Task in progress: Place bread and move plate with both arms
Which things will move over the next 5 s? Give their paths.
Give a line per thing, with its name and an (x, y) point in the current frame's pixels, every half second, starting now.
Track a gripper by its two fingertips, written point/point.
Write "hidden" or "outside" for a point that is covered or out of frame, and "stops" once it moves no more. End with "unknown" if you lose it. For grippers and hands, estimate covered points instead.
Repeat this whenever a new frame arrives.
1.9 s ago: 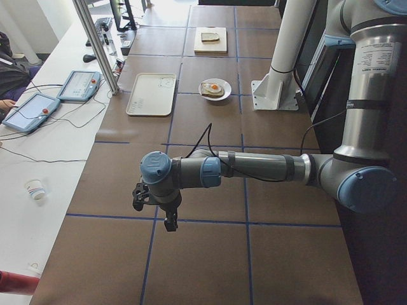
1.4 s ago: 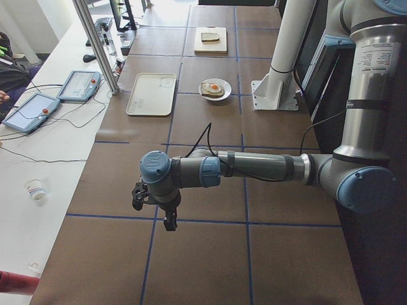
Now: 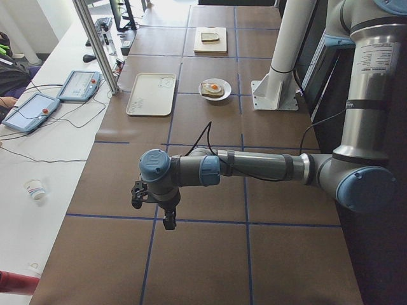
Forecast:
robot's right gripper: (202, 6)/(202, 2) (199, 5)/(198, 0) (199, 8)/(199, 3) (202, 21)/(202, 17) (205, 30)/(206, 26) (207, 34)/(207, 31) (208, 36)/(209, 34) stops

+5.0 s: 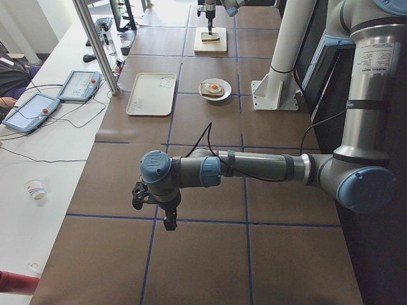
plain bread slice: (210, 37) (210, 37) (208, 35) (202, 31) (197, 42) (204, 66) (208, 77) (211, 82) (213, 86) stops
robot's left gripper: (175, 226)/(177, 203) (175, 226)/(177, 202) (175, 226)/(177, 202) (175, 226)/(177, 202) (175, 226)/(177, 203) (176, 226)/(177, 203) (176, 226)/(177, 203) (176, 226)/(178, 203) (175, 226)/(177, 203) (175, 225)/(177, 202) (168, 213)/(173, 190)
robot's right gripper: (211, 37)/(211, 36) (210, 36)/(210, 36) (209, 34)/(209, 34) (204, 27)/(204, 27) (195, 37)/(195, 37) (204, 63)/(204, 63) (216, 79)/(216, 79) (216, 81)/(216, 81) (216, 82)/(216, 82) (215, 81)/(216, 80) (209, 71)/(211, 69)

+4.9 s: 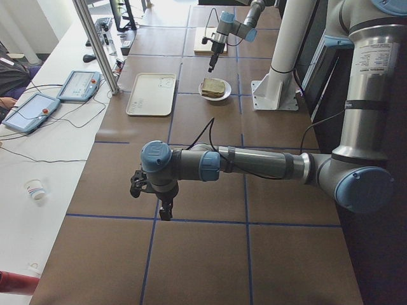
robot's left gripper: (171, 218)/(175, 195) (164, 195)/(170, 174) (173, 157)/(174, 138) (183, 133)/(180, 116) (197, 118)/(192, 102) (208, 107)/(204, 94) (217, 101)/(213, 91) (220, 102)/(217, 94) stops
robot's right gripper: (211, 74)/(213, 72) (203, 62)/(205, 57) (199, 46)/(198, 39) (199, 30)/(197, 23) (201, 21)/(199, 16) (200, 19)/(200, 14) (200, 16)/(199, 11) stops

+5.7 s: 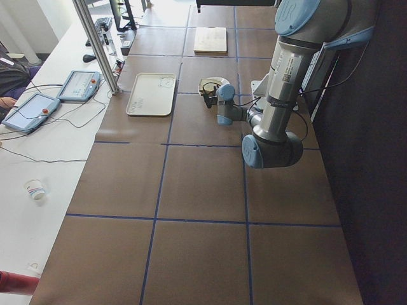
plain bread slice: (212, 85) (210, 80) (209, 75) (197, 74) (174, 75) (156, 77) (154, 81) (151, 86) stops
white round plate: (214, 88) (214, 83) (213, 79) (201, 77) (179, 77) (161, 79) (158, 83) (155, 87) stops
toast with fried egg: (211, 88) (210, 84) (210, 79) (198, 77) (175, 79) (158, 81) (155, 85) (152, 89) stops
robot's left gripper: (218, 99)/(217, 96) (218, 92)/(218, 91) (219, 86)/(218, 85) (210, 77)/(209, 76) (187, 78)/(187, 78) (166, 85)/(166, 85) (162, 91)/(162, 90) (160, 93)/(159, 91) (161, 106)/(154, 92) (151, 129)/(146, 112) (132, 165)/(134, 145)

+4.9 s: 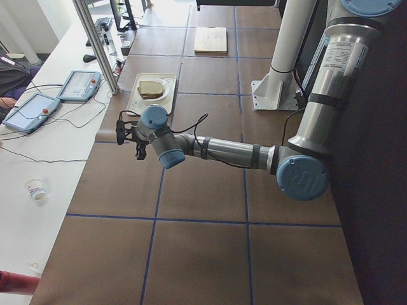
robot's left gripper: (139, 155)/(138, 136) (127, 187)/(132, 166) (138, 213)/(146, 192) (167, 232)/(171, 209) (188, 228)/(190, 205) (190, 228)/(194, 205) stops
robot's right gripper: (199, 14)/(199, 9) (199, 12)/(198, 8) (198, 11)/(198, 6) (199, 12)/(199, 7) (200, 12)/(200, 7) (200, 11)/(201, 7) (200, 10)/(201, 5) (204, 6)/(205, 2) (208, 6)/(209, 1) stops

